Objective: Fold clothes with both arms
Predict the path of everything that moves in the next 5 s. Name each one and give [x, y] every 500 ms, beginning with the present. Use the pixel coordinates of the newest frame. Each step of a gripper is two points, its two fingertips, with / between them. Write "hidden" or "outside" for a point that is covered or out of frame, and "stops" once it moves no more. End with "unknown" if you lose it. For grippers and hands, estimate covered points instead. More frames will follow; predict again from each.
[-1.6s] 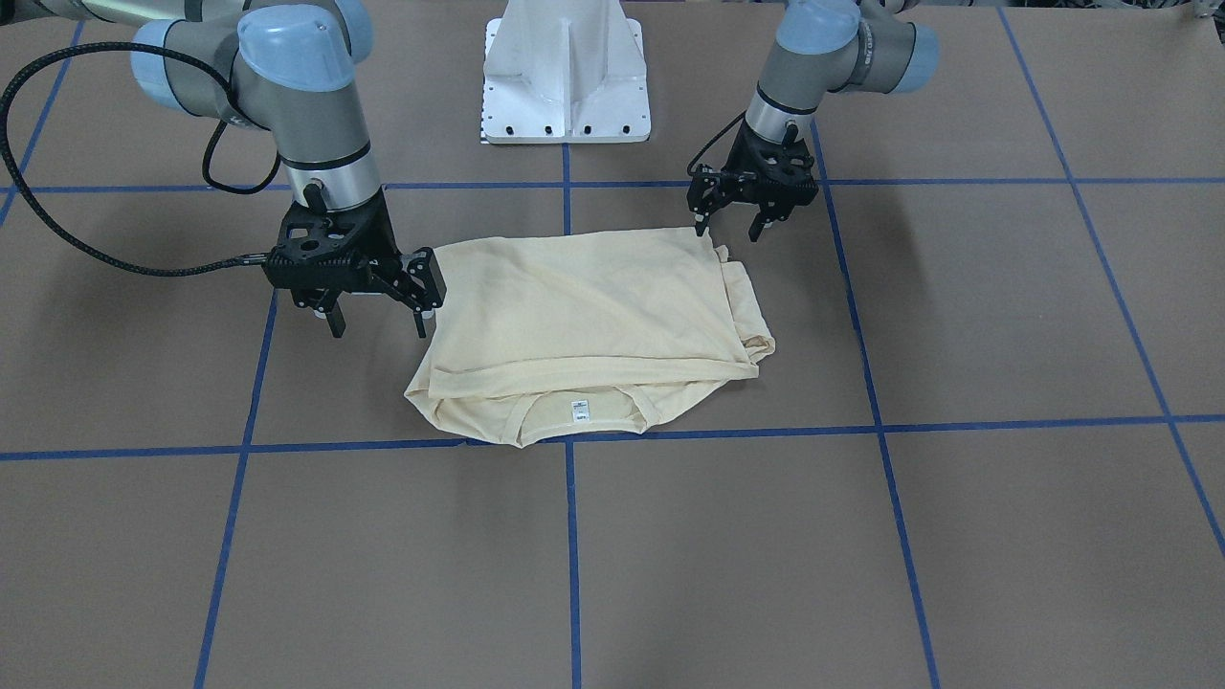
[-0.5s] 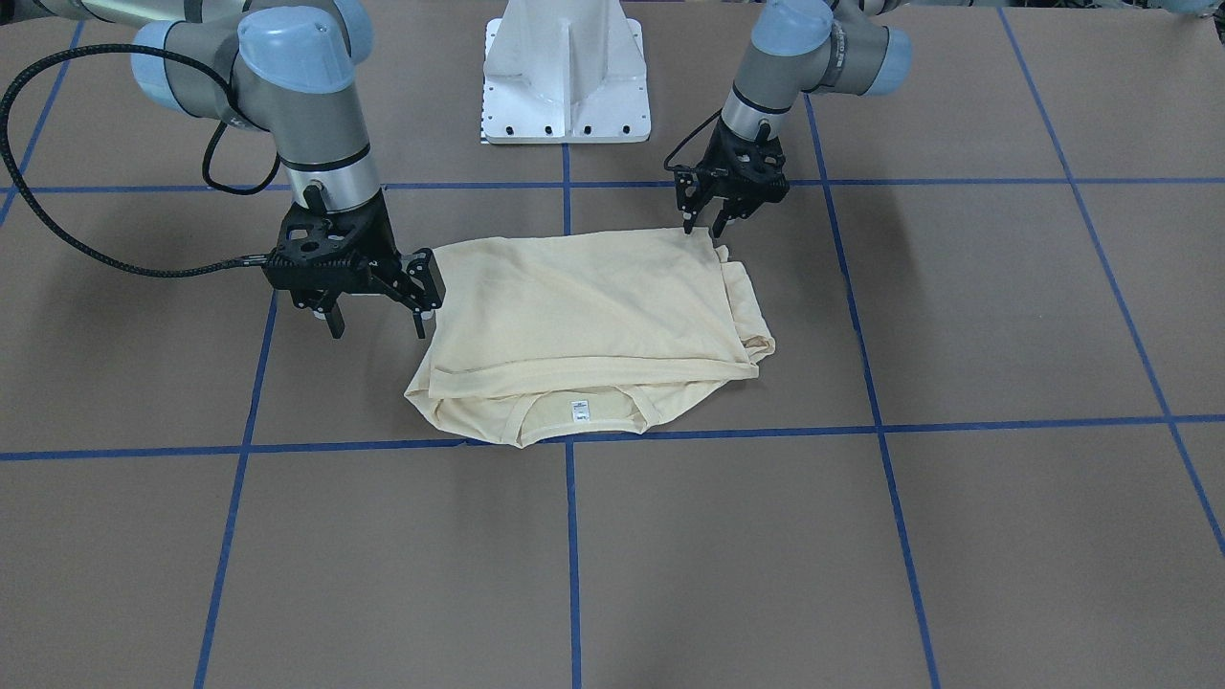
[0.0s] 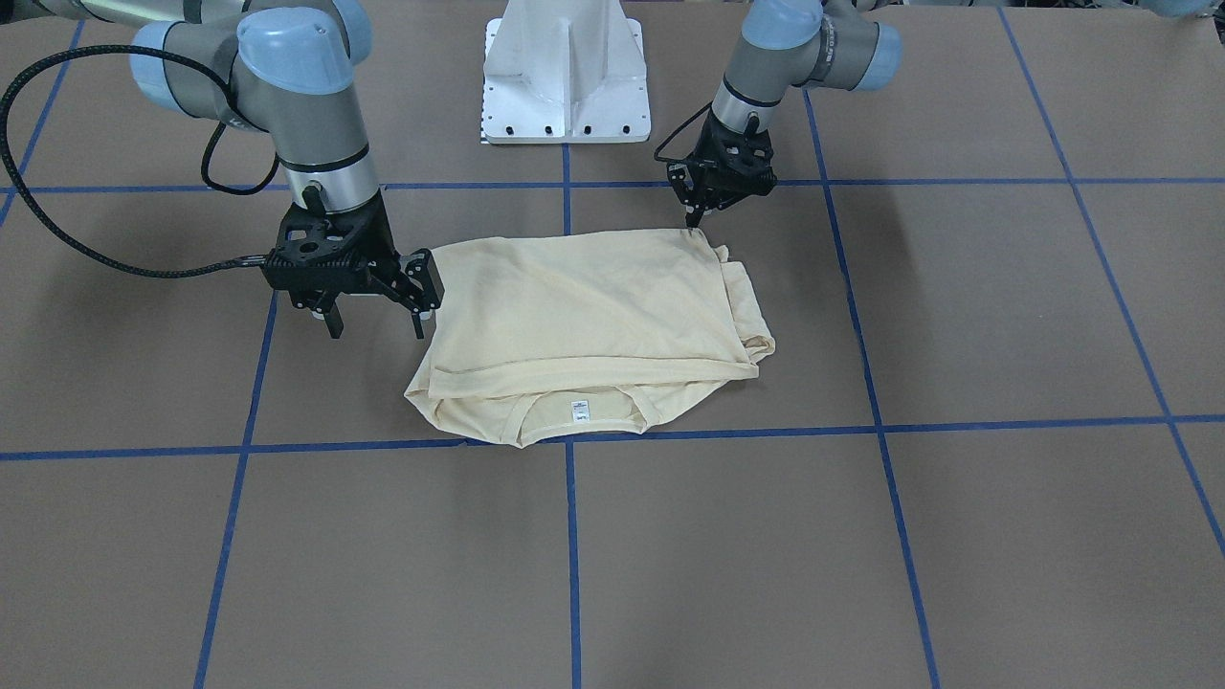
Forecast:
cream T-shirt: [588, 331] [588, 331] [588, 331] [588, 331] [588, 331] [588, 331] [588, 331] [588, 331] [597, 338] [621, 357] [645, 375]
robot's left gripper: [691, 225]/[690, 225] [731, 249]/[731, 249] [822, 326]/[822, 326] [808, 294]/[769, 286] [746, 240]/[688, 230] [718, 232]/[669, 225] [710, 237]/[677, 233] [716, 245]/[685, 241] [701, 242]/[698, 242] [734, 273]/[733, 273] [801, 373]/[800, 373]

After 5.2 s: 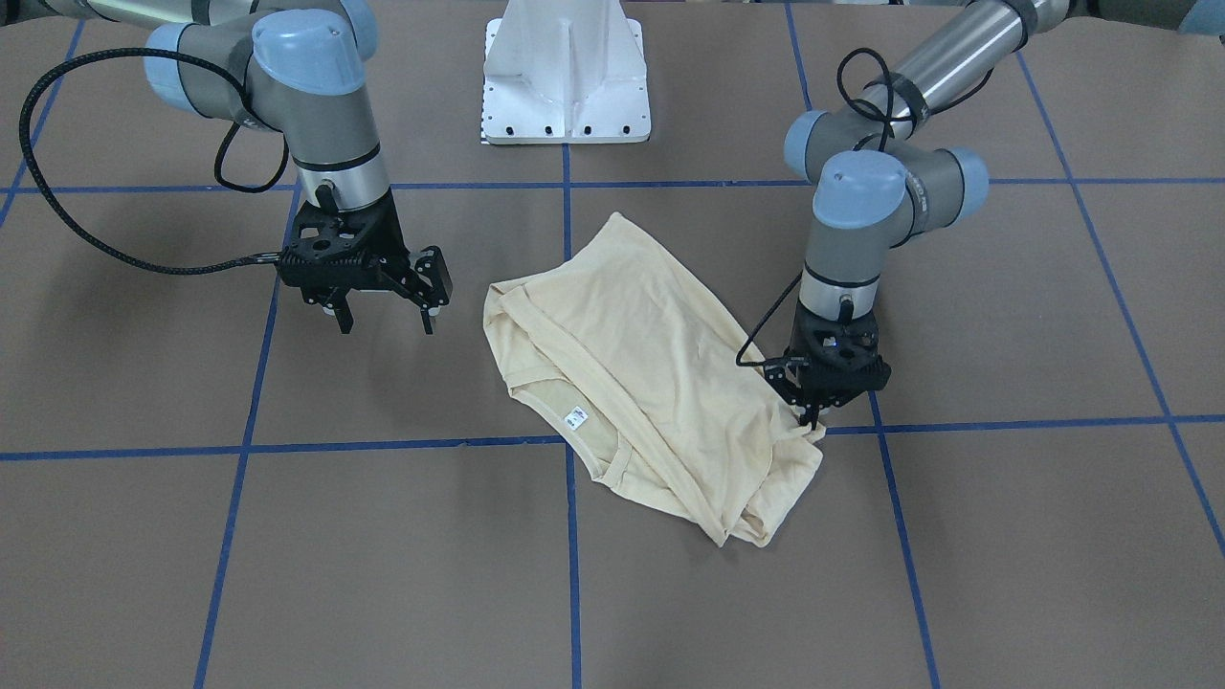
cream T-shirt: [653, 381] [661, 428] [665, 438] [669, 445] [672, 450] [672, 450] [672, 450] [658, 441] [629, 422] [600, 403] [593, 398]
robot's left gripper: [806, 424]/[805, 424] [774, 549]/[773, 549] [827, 536]/[782, 526] [870, 463]/[792, 444] [862, 453]/[784, 435] [865, 452]/[788, 435] [864, 451]/[787, 434] [859, 449]/[783, 432] [851, 445]/[776, 428] stops
robot's right gripper: [427, 331]/[352, 330] [430, 328]/[355, 328] [467, 319]/[395, 318] [553, 347]/[486, 338] [575, 364]/[521, 356] [563, 368]/[527, 363] [551, 366]/[541, 365] [512, 345]/[511, 344] [473, 302]/[472, 302] [505, 288]/[468, 286] [554, 294]/[488, 287]

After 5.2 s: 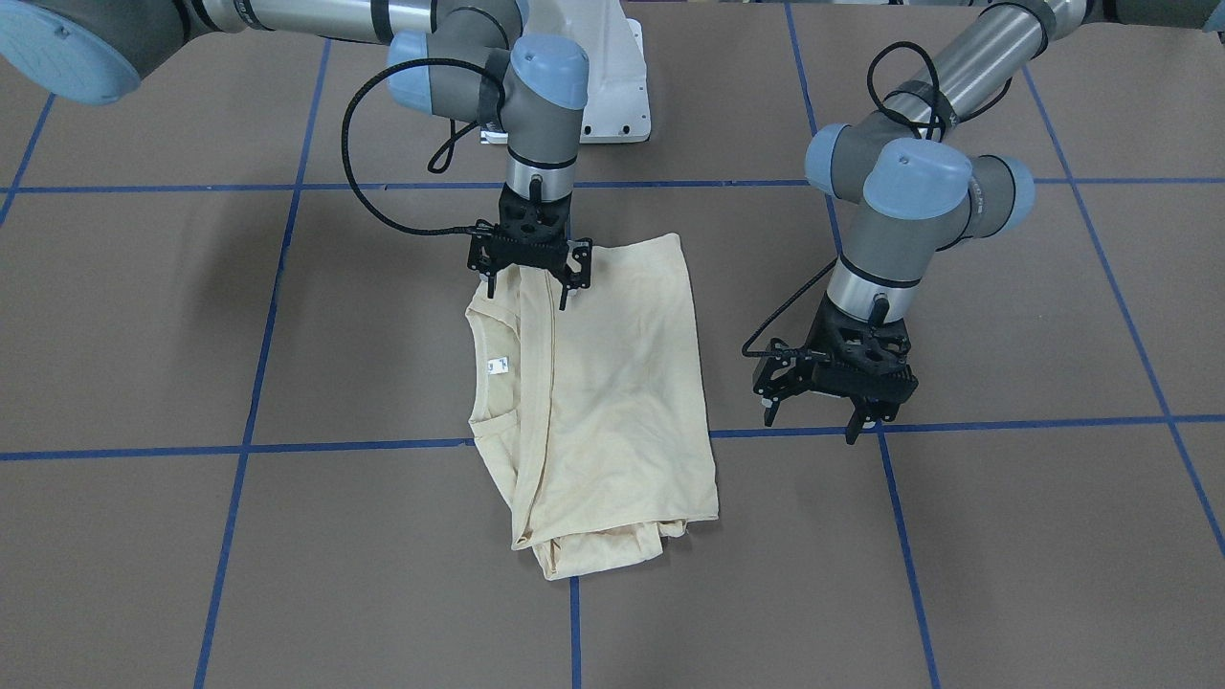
robot's right gripper: [558, 305]/[493, 295] [563, 323]/[500, 308] [552, 321]/[489, 306] [560, 318]/[497, 304] [555, 322]/[493, 308] [548, 324]/[486, 310] [519, 326]/[458, 311] [505, 334]/[443, 319] [464, 348]/[400, 333] [411, 332]/[343, 318] [494, 352]/[422, 344]

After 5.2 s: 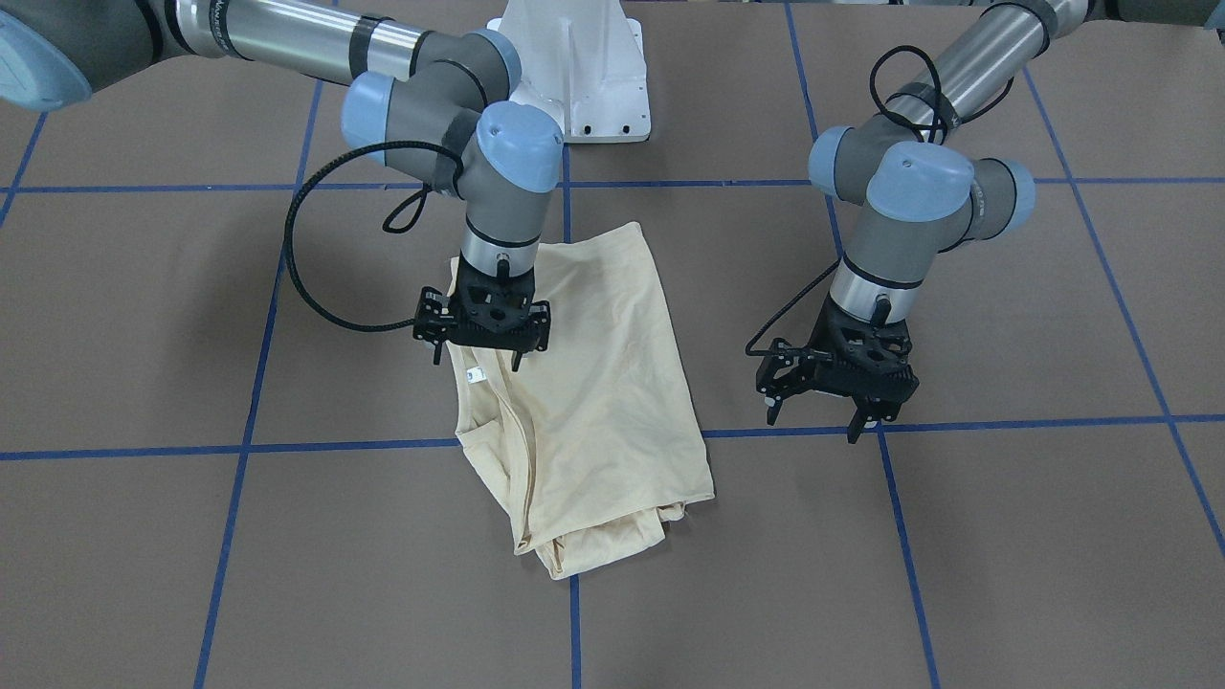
cream T-shirt: [580, 396] [580, 396] [580, 396] [575, 397] [566, 397] [557, 398] stops
robot's left gripper: [846, 440]/[772, 423] [850, 440]/[777, 423] [851, 440]/[778, 423] [851, 440]/[777, 423] [850, 440]/[777, 423] [848, 438]/[774, 421] [808, 411]/[738, 395] [687, 303]/[625, 293] [651, 251]/[595, 247] [638, 250]/[600, 248] [635, 244]/[599, 242]
robot's right gripper: [521, 379]/[450, 374] [530, 408]/[471, 405] [503, 413]/[496, 413] [469, 419]/[467, 419] [456, 421]/[417, 418] [447, 424]/[371, 420] [394, 356]/[313, 359] [361, 296]/[283, 303] [364, 280]/[291, 291] stops

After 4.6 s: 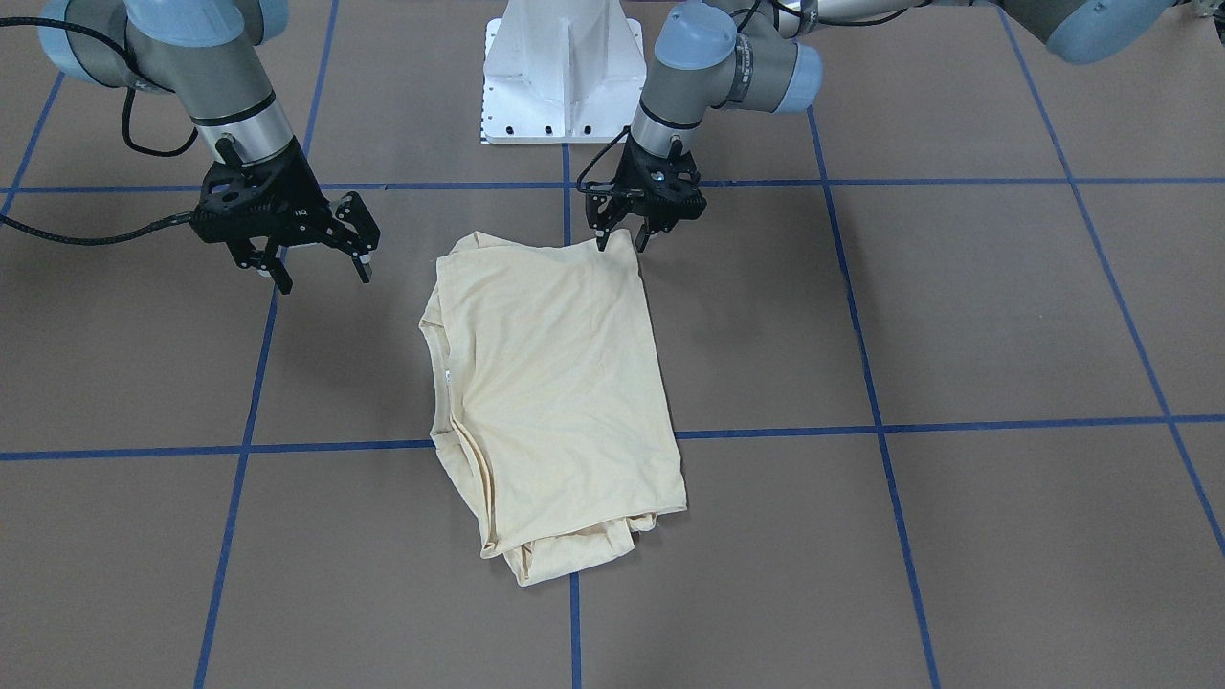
robot's left gripper: [637, 249]/[601, 247] [635, 244]/[599, 242] [628, 245]/[606, 243] [624, 242]/[623, 242] [650, 220]/[650, 220] stops
robot's right gripper: [366, 280]/[293, 291] [366, 281]/[294, 291] [370, 280]/[297, 290] [379, 276]/[307, 287] [445, 252]/[377, 255] [491, 225]/[429, 222] [494, 225]/[455, 219] [502, 238]/[470, 230] [499, 247]/[467, 238] [498, 248]/[469, 240] [497, 249]/[483, 245]

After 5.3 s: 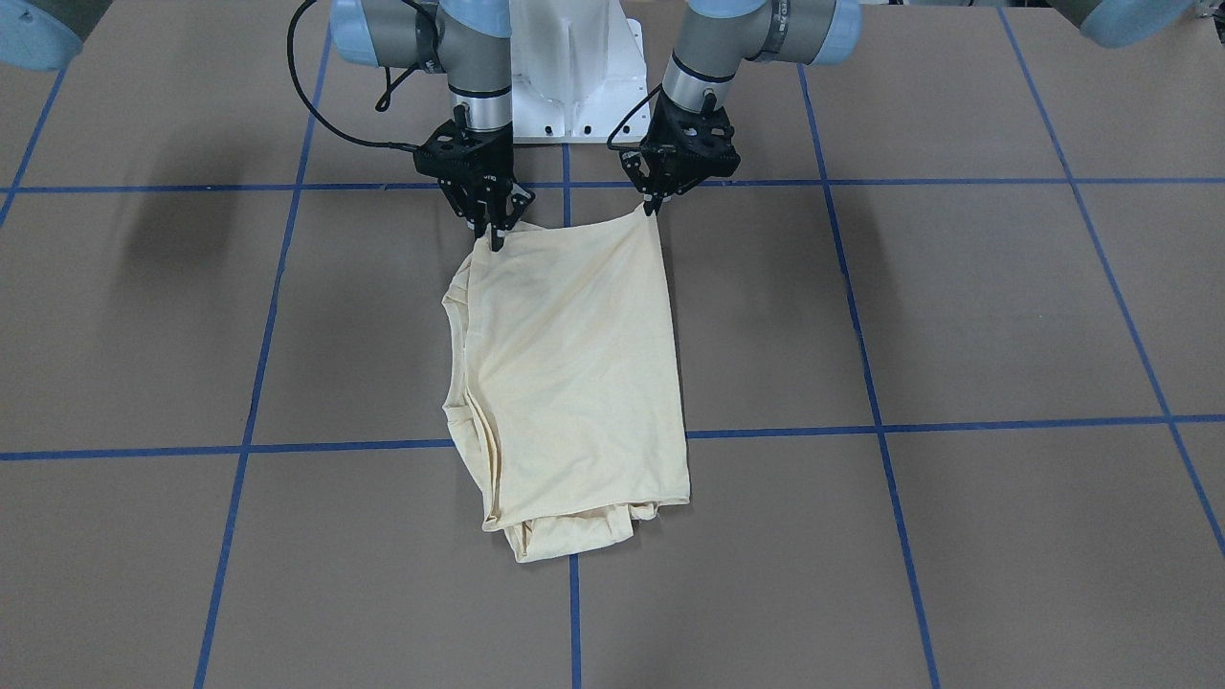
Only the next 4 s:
cream T-shirt: [569, 379] [569, 375] [562, 304] [555, 226] [557, 251] [560, 276] [562, 293] stops
robot's left gripper: [650, 213]/[650, 213] [648, 211]/[648, 211] [628, 163]/[627, 163] [626, 73]/[626, 73] [639, 126]/[639, 126] [658, 189]/[657, 189] [670, 247]/[669, 247] [676, 277]/[676, 277] [674, 297]/[674, 297]
robot's right gripper: [496, 249]/[484, 246] [497, 237]/[495, 237] [499, 184]/[496, 183] [488, 86]/[486, 86] [494, 153]/[492, 153] [483, 215]/[480, 215] [483, 259]/[480, 259] [503, 300]/[500, 300] [504, 317]/[501, 317]

